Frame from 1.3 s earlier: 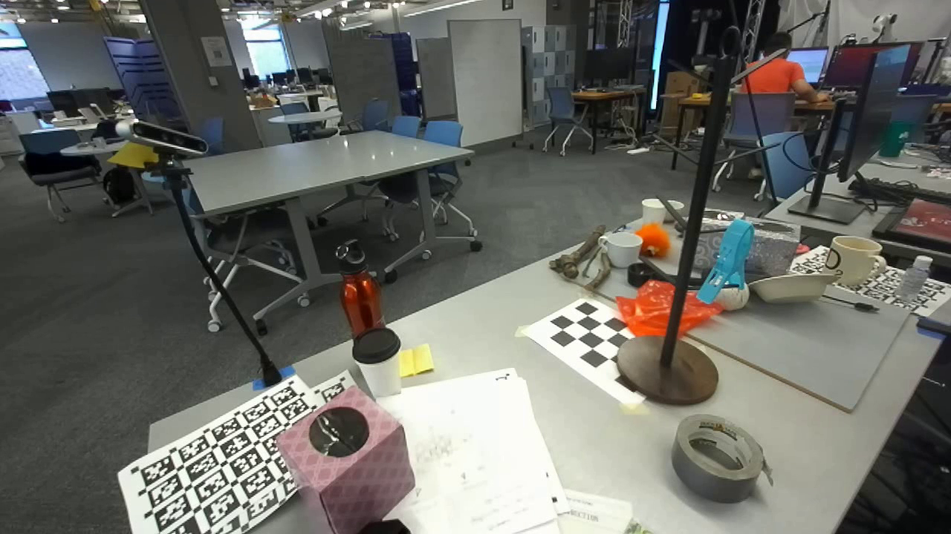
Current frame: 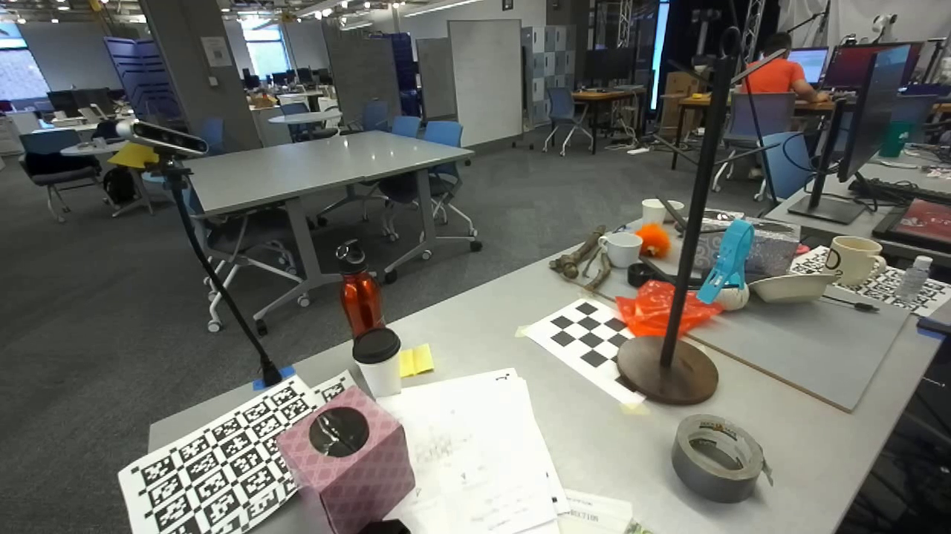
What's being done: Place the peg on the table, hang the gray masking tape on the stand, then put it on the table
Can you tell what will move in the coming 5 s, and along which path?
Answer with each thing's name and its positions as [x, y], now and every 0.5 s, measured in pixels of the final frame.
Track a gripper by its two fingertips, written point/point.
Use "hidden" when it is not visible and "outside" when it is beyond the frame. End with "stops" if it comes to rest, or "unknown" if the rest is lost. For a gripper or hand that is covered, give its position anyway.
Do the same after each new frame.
gripper: outside [921, 235]/[900, 267] [881, 240]/[855, 268] [878, 238]/[852, 267] [846, 241]/[816, 268] [807, 251]/[772, 273] [786, 258]/[750, 280] [781, 253]/[745, 275] [772, 256]/[737, 277] [762, 254]/[727, 275] [754, 253]/[718, 273]

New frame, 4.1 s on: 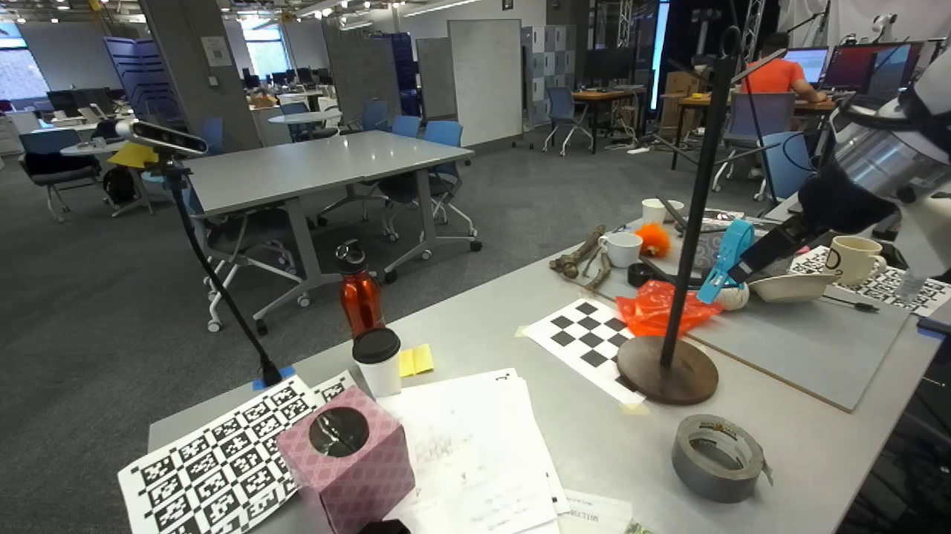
blue plastic peg: [728, 263] [728, 263] [730, 263] [731, 261] [731, 253] [733, 245] [755, 247] [776, 240] [794, 228] [829, 232] [862, 253]
gripper: [770, 256]/[735, 277] [760, 253]/[724, 274] [751, 252]/[716, 272] [738, 257]/[715, 270] [739, 248]/[716, 261] [742, 241]/[719, 254] [756, 244]/[733, 258] [788, 239]/[764, 256] [799, 223]/[775, 240] [832, 219]/[807, 238] [878, 242]/[850, 263]

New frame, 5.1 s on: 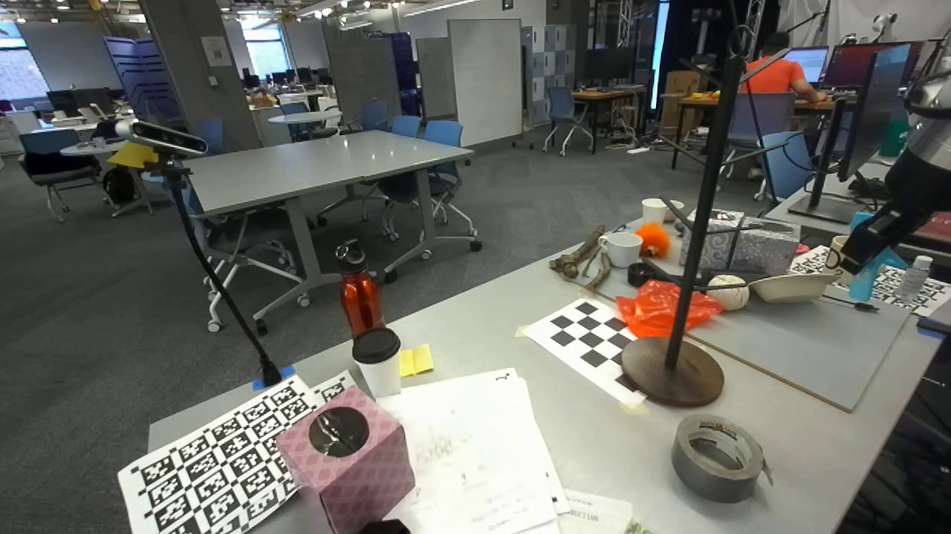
blue plastic peg: [871, 260] [841, 277] [811, 301] [798, 320] [781, 328] [776, 335] stops
gripper: [879, 248]/[849, 268] [854, 270]/[823, 284] [820, 297]/[789, 307] [808, 318]/[777, 326] [810, 315]/[763, 324] [800, 311]/[755, 322] [806, 310]/[762, 324] [820, 328]/[778, 347] [800, 337]/[762, 357] [781, 351]/[748, 373] [780, 360]/[747, 383]

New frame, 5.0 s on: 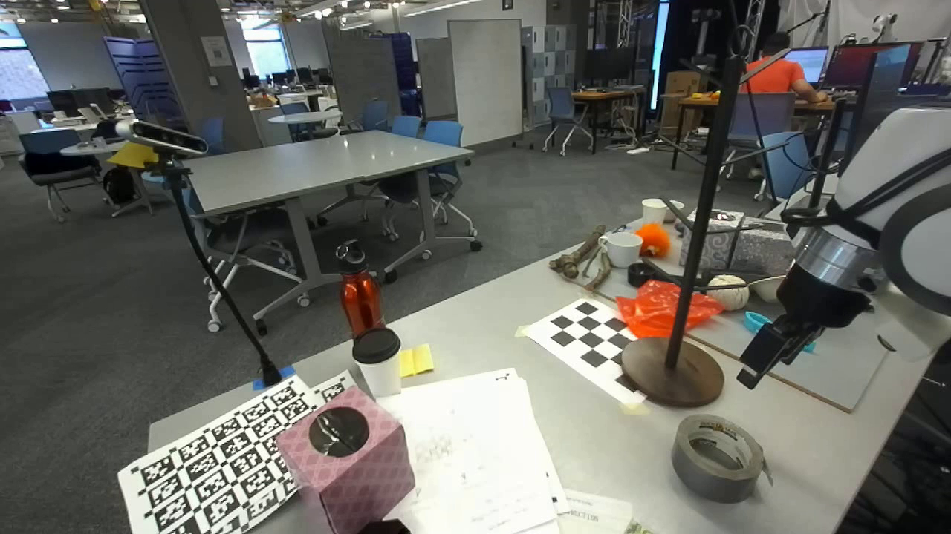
gray tape roll: [718, 458] [718, 458] [718, 458] [718, 458] [718, 458] [718, 458] [718, 457] [720, 447] [734, 443] [758, 433] [783, 402]
gripper: [780, 360]/[747, 383] [780, 360]/[747, 383] [782, 369]/[745, 393] [784, 396]/[746, 422] [776, 418]/[740, 447] [759, 416]/[724, 444] [749, 425]/[723, 444] [739, 430]/[732, 435] [749, 427]/[742, 432] [778, 420]/[772, 425] [801, 380]/[794, 386]

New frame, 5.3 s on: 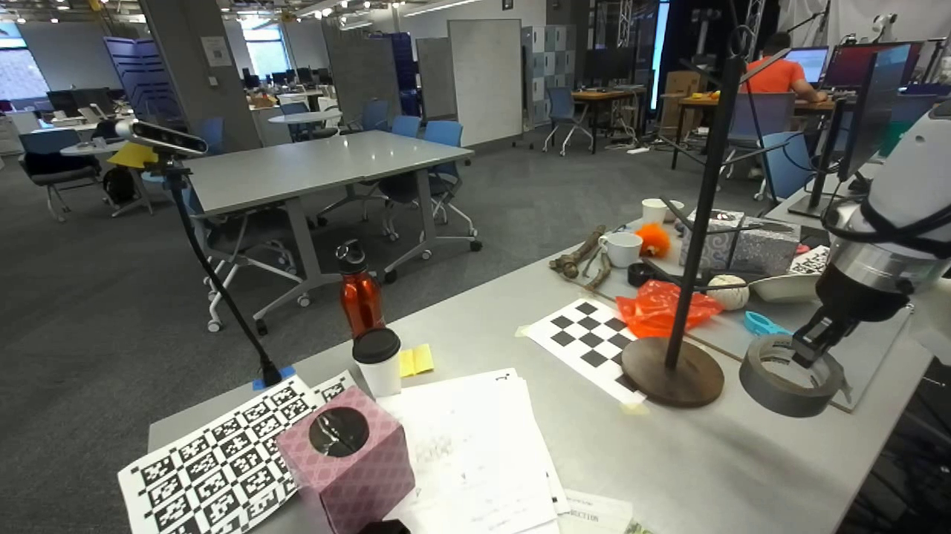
gray tape roll: [791, 375] [803, 370] [808, 357] [813, 344] [808, 325] [800, 304] [792, 283] [782, 275] [787, 284] [770, 287] [749, 295]
gripper: [808, 357]/[801, 363] [821, 347]/[814, 353] [822, 352]/[815, 358] [831, 331]/[823, 336] [849, 311]/[841, 315] [852, 292]/[842, 293] [819, 286]/[809, 286] [809, 278]/[799, 277] [813, 287]/[804, 286] [796, 288]/[786, 288] [774, 287]/[765, 287]

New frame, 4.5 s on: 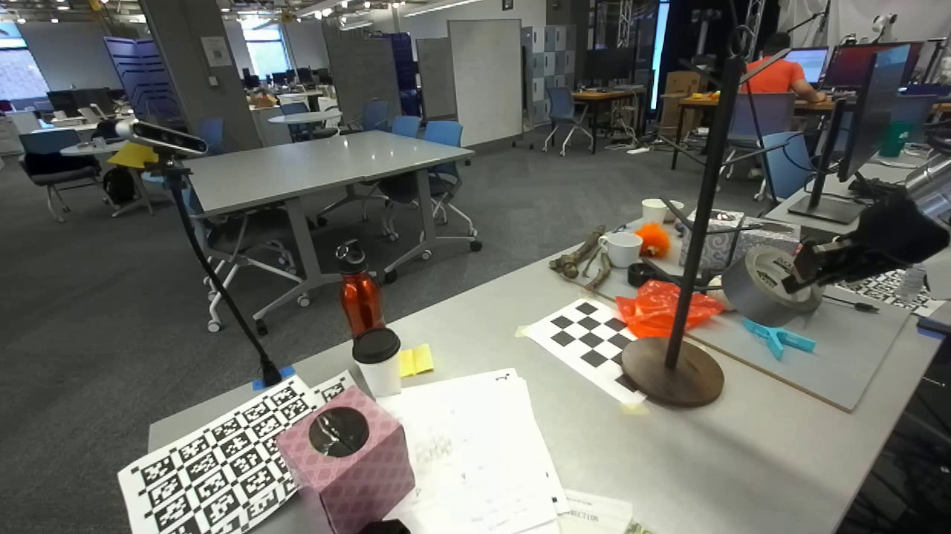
gray tape roll: [771, 286] [751, 295] [730, 303] [717, 309] stops
gripper: [797, 288]/[787, 288] [775, 288]/[766, 287] [780, 288]/[770, 287] [794, 288]/[756, 286] [808, 287]/[759, 284] [819, 279]/[770, 277] [838, 274]/[787, 275] [846, 265]/[797, 270] [827, 258]/[781, 267] [810, 256]/[766, 267] [801, 255]/[759, 267]

